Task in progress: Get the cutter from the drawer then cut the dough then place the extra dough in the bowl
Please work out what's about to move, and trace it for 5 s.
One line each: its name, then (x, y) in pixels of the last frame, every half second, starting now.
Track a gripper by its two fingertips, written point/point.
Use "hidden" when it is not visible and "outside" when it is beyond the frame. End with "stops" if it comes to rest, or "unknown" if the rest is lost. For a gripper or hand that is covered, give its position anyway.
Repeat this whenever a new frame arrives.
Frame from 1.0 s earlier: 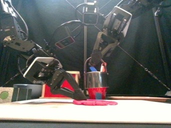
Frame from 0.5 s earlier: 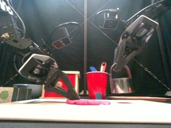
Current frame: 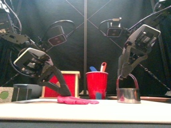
pink dough ring: (77, 101) (82, 95) (81, 102) (81, 102) (81, 102) (81, 102) (81, 102) (79, 101) (79, 69) (61, 52) (39, 62)
robot's left gripper: (66, 86)/(63, 86) (74, 75)/(71, 74) (73, 75)/(70, 72) (72, 84)/(71, 79) (75, 89)/(70, 86) (78, 92)/(74, 90) (75, 94)/(71, 93) (75, 88)/(71, 87) (76, 51)/(73, 46) (56, 46)/(56, 43) (38, 53)/(37, 51)
robot's right gripper: (124, 69)/(119, 74) (119, 64)/(114, 72) (118, 64)/(113, 73) (118, 68)/(113, 75) (117, 69)/(112, 76) (117, 69)/(112, 77) (117, 70)/(112, 77) (117, 70)/(113, 77) (118, 70)/(113, 77) (119, 75)/(114, 81) (121, 77)/(116, 83)

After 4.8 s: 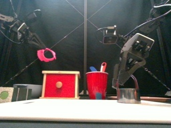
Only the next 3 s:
pink dough ring: (46, 55) (29, 71) (29, 80) (30, 79) (31, 78) (35, 74) (32, 75)
robot's left gripper: (45, 49)/(45, 46) (31, 62)/(30, 60) (31, 70)/(30, 69) (29, 72)/(33, 67) (28, 73)/(33, 67) (32, 69)/(37, 62) (27, 72)/(34, 64)
robot's right gripper: (120, 75)/(115, 82) (121, 77)/(116, 83) (122, 78)/(116, 84) stops

